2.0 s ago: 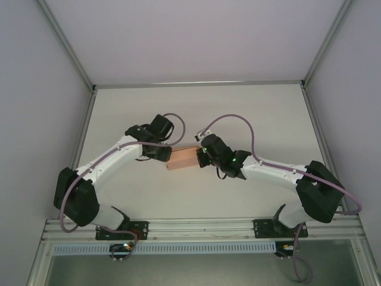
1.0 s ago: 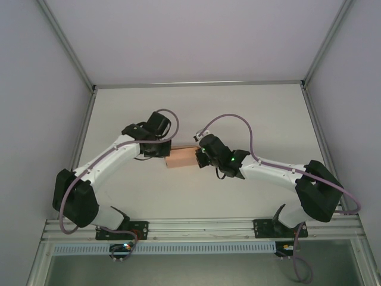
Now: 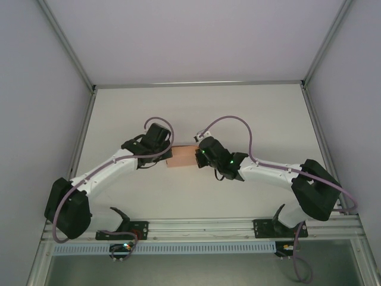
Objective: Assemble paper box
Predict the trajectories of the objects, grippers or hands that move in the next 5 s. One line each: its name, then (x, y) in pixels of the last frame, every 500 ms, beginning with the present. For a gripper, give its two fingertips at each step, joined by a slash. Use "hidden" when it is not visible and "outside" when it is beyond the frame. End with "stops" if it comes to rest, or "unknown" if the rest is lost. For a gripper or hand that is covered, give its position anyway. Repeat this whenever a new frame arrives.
robot's left gripper: (167, 150)/(167, 150) (169, 148)/(169, 148) (169, 148)/(169, 148) (168, 148)/(169, 148) (163, 152)/(178, 153) (149, 149)/(169, 144) (158, 154)/(170, 149) (171, 149)/(171, 149) (171, 148)/(173, 148) (165, 149)/(177, 147) (151, 140)/(170, 137)
robot's right gripper: (198, 150)/(198, 150) (200, 151)/(207, 148) (196, 130)/(207, 127) (196, 138)/(204, 137) (196, 141)/(203, 141) (196, 141)/(201, 141) (197, 142)/(201, 143) (199, 142)/(202, 142) (201, 141)/(203, 141) (200, 141)/(209, 139) (191, 136)/(204, 125)

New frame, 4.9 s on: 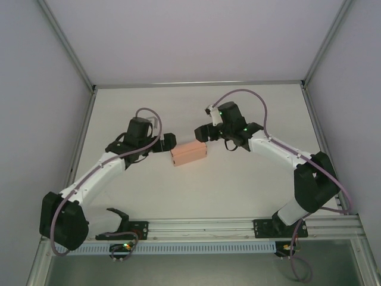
pink paper box: (189, 153) (189, 153) (189, 153) (195, 142) (197, 139) (198, 140) (198, 140) (200, 139) (202, 139) (203, 137) (204, 134)
robot's left gripper: (154, 140)/(173, 137) (130, 151)/(151, 145) (127, 159)/(148, 153) (124, 158)/(146, 151) (124, 157)/(145, 151) (125, 157)/(146, 151) (176, 155)/(187, 158) (195, 149)/(204, 152) (195, 147)/(205, 150) (195, 144)/(206, 147) (195, 139)/(206, 142)
robot's right gripper: (195, 131)/(208, 126) (185, 155)/(184, 134) (190, 158)/(187, 146) (194, 140)/(193, 132) (198, 149)/(197, 130) (196, 154)/(197, 133) (196, 115)/(207, 105) (191, 127)/(201, 122) (194, 131)/(201, 129) (195, 130)/(201, 129) (195, 125)/(201, 123)

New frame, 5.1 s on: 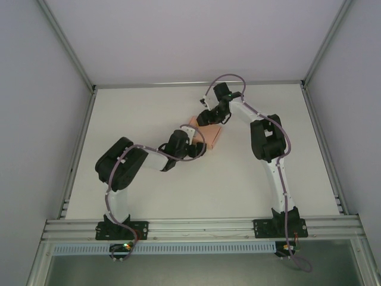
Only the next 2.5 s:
robot's left gripper: (195, 139)/(206, 143) (190, 143)/(206, 149) (167, 136)/(187, 140) (99, 142)/(119, 134) (104, 145)/(125, 140) (105, 137)/(126, 133)
robot's right gripper: (196, 124)/(202, 123) (192, 126)/(206, 127) (213, 116)/(231, 116) (244, 131)/(265, 129) (252, 135)/(272, 134) (252, 130)/(272, 129)

